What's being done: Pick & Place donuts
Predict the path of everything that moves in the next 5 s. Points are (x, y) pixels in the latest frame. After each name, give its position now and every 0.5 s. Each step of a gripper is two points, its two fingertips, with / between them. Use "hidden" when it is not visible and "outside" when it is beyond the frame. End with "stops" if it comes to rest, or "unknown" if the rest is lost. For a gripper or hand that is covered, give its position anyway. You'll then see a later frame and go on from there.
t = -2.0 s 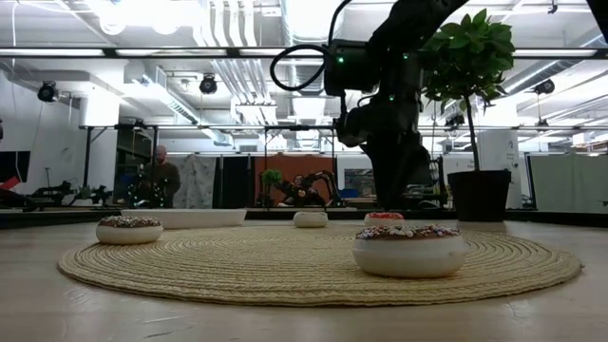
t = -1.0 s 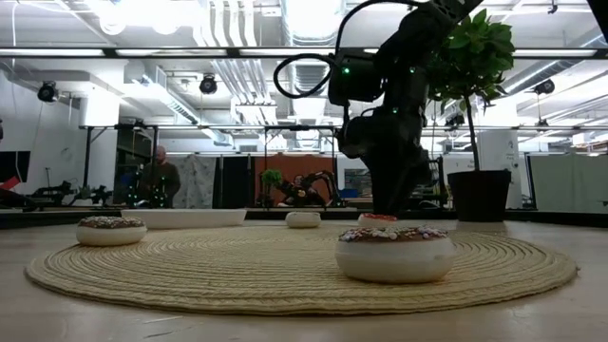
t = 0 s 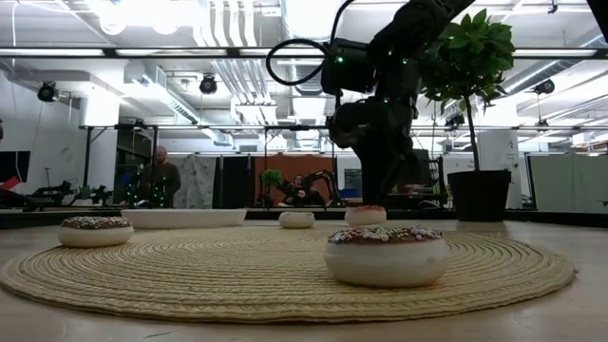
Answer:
robot's right gripper: (368, 209)/(369, 210) (363, 194)/(373, 201) (367, 194)/(378, 201) (369, 201)/(381, 206) (372, 223)/(384, 225) (373, 228)/(384, 230) (374, 218)/(383, 220) (374, 216)/(383, 219) (372, 210)/(383, 214) (367, 201)/(378, 204) (373, 207)/(384, 210)

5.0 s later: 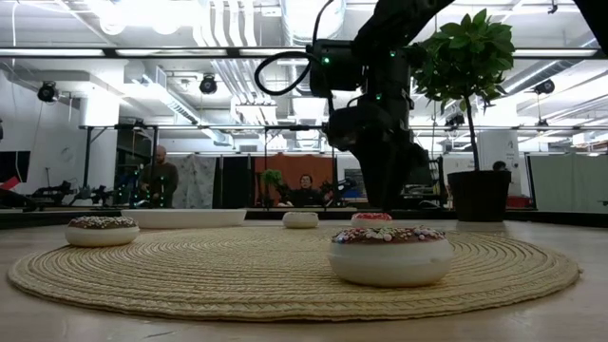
red frosted donut: (371, 221) (371, 221) (371, 221) (374, 222) (377, 222) (379, 222) (377, 219) (328, 169) (303, 149) (289, 142) (272, 143)
round woven placemat: (295, 272) (295, 272) (295, 272) (298, 272) (301, 272) (303, 273) stops
robot's right gripper: (373, 207)/(384, 210) (373, 212)/(384, 215) (371, 214)/(382, 217) (369, 216)/(380, 219) (372, 221)/(383, 223) (378, 226)/(389, 228) (377, 222)/(381, 223) (331, 175)/(336, 178) (303, 152)/(311, 158) (292, 146)/(298, 151) (279, 137)/(284, 142)

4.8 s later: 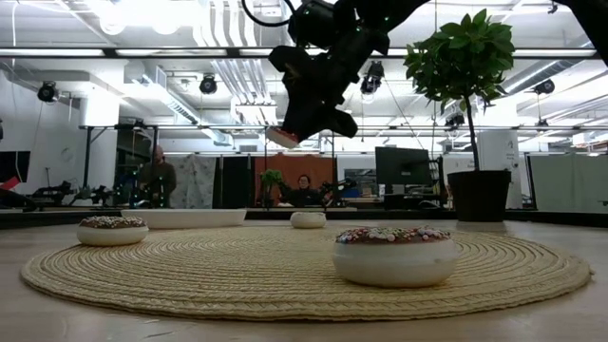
red frosted donut: (282, 138) (258, 150) (233, 163) (209, 176) (211, 188) (213, 198) (213, 202) (213, 204) (215, 194) (216, 184) (220, 184)
robot's right gripper: (282, 139)/(287, 144) (267, 147)/(272, 152) (218, 154)/(225, 160) (209, 174)/(216, 179) (212, 194)/(219, 198) (213, 195)/(224, 201) (216, 206)/(231, 214) (213, 205)/(231, 214) (210, 199)/(234, 211) (218, 182)/(239, 192) (224, 185)/(245, 196)

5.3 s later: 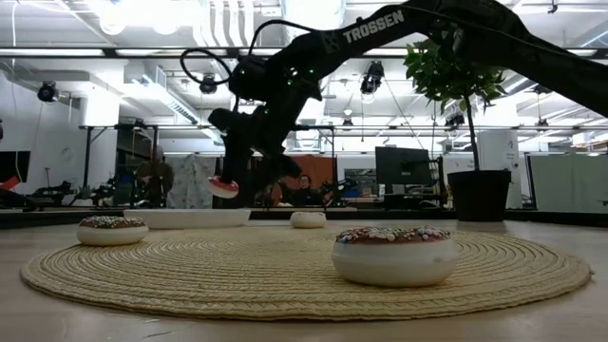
red frosted donut: (223, 187) (211, 166) (210, 155) (209, 145) (210, 139) (212, 135) (212, 135) (211, 135) (210, 134) (208, 132) (207, 130)
robot's left gripper: outside outside (164, 28)/(154, 13) (161, 60)/(162, 46) (167, 98)/(180, 80) (180, 112)/(193, 90) (182, 124)/(196, 102) (192, 125)/(206, 103) stops
robot's right gripper: (223, 185)/(243, 195) (210, 163)/(228, 177) (207, 152)/(224, 169) (208, 149)/(225, 166) (211, 133)/(225, 149) (213, 134)/(226, 150) (212, 134)/(226, 150) (212, 133)/(225, 150) (211, 133)/(224, 149) (209, 131)/(222, 148) (206, 127)/(219, 144)

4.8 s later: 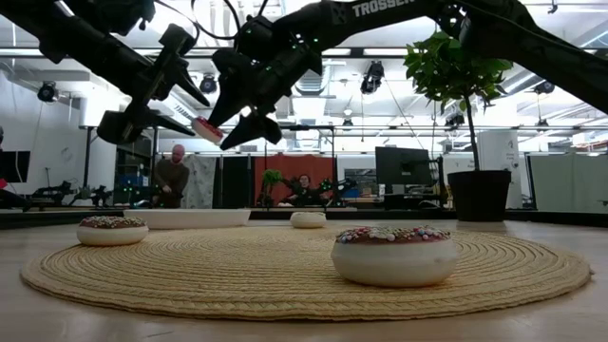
red frosted donut: (207, 130) (207, 129) (206, 128) (206, 127) (205, 132) (220, 192) (225, 210) stops
robot's left gripper: (193, 129)/(207, 106) (195, 125)/(205, 109) (196, 124)/(204, 111) (197, 123)/(203, 112) (194, 126)/(201, 116) (190, 132)/(197, 123) (187, 137)/(194, 128) (188, 144)/(195, 135) (187, 153)/(195, 145) (204, 147)/(209, 139) (206, 146)/(212, 137)
robot's right gripper: (208, 129)/(221, 146) (206, 127)/(219, 143) (206, 127)/(219, 144) (206, 127)/(219, 144) (209, 123)/(222, 140) (213, 116)/(226, 134) (224, 101)/(235, 119) (249, 121)/(259, 136) (263, 132)/(273, 143) (262, 131)/(274, 143) (276, 100)/(282, 113)

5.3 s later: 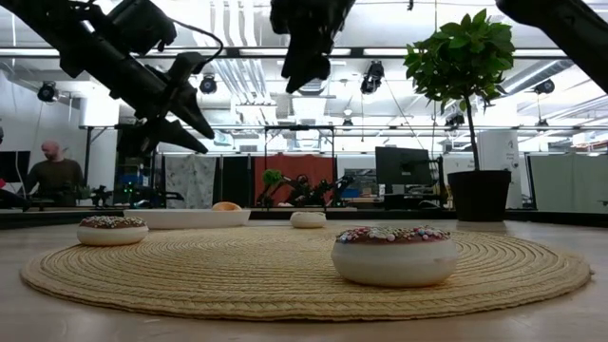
robot's left gripper: (206, 146)/(212, 137) (203, 148)/(213, 127) (194, 117)/(193, 84) (174, 84)/(161, 42) (179, 91)/(169, 51) (184, 95)/(175, 57) (192, 100)/(186, 67) (202, 109)/(201, 81) stops
robot's right gripper: (284, 78)/(288, 91) (297, 55)/(302, 71) (304, 58)/(308, 75) (310, 57)/(314, 76) (320, 79)/(324, 97) (339, 108)/(349, 117) (354, 86)/(368, 103) (348, 121)/(369, 140) (337, 156)/(360, 175) (312, 193)/(336, 212) (315, 200)/(338, 217)

